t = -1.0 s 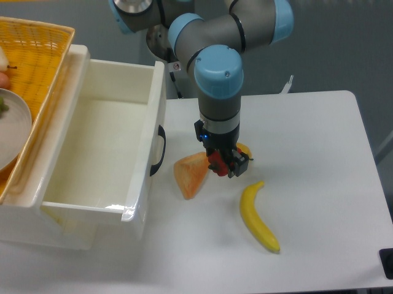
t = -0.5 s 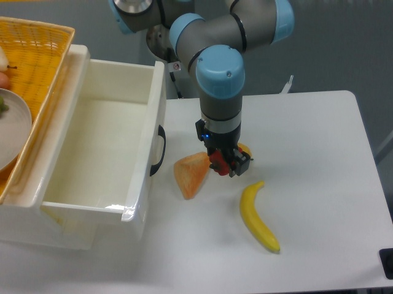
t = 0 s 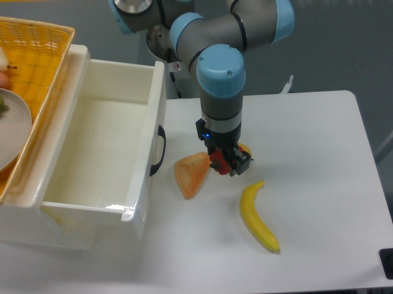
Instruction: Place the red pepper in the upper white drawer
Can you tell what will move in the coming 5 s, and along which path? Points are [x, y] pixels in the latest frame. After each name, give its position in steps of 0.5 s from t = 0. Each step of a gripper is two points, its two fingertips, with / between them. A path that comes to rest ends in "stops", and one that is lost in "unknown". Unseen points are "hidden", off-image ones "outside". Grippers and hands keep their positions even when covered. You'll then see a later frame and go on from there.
red bell pepper: [221, 162] [222, 158] [220, 150] [197, 137] [168, 129] [145, 123] [132, 120] [127, 119] [121, 118] [111, 120] [107, 121]
gripper: [225, 169]/[212, 156] [227, 167]/[213, 154] [226, 159]/[211, 147] [200, 149]/[181, 138] [170, 141]/[150, 129] [144, 134]/[126, 121] [131, 133]/[114, 120] [129, 131]/[113, 118] [128, 128]/[111, 115] [116, 129]/[98, 117] [113, 129]/[94, 119]

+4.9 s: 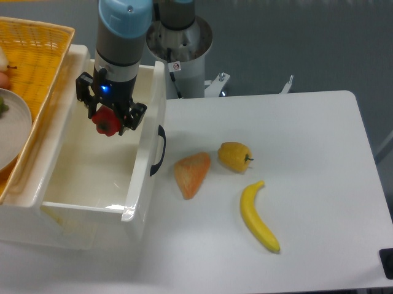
red bell pepper: [107, 121] [105, 123] [104, 125] [103, 126] [103, 127] [103, 128] [106, 129] [117, 131] [128, 132] stops
gripper: [114, 129]/[94, 118] [113, 130]/[93, 120] [109, 132]/[90, 121] [110, 134]/[89, 123] [110, 135]/[89, 123] [112, 136]/[88, 123] [115, 137]/[88, 122] [116, 136]/[87, 121] [117, 136]/[87, 120] [119, 131]/[90, 116] [130, 122]/[102, 104]

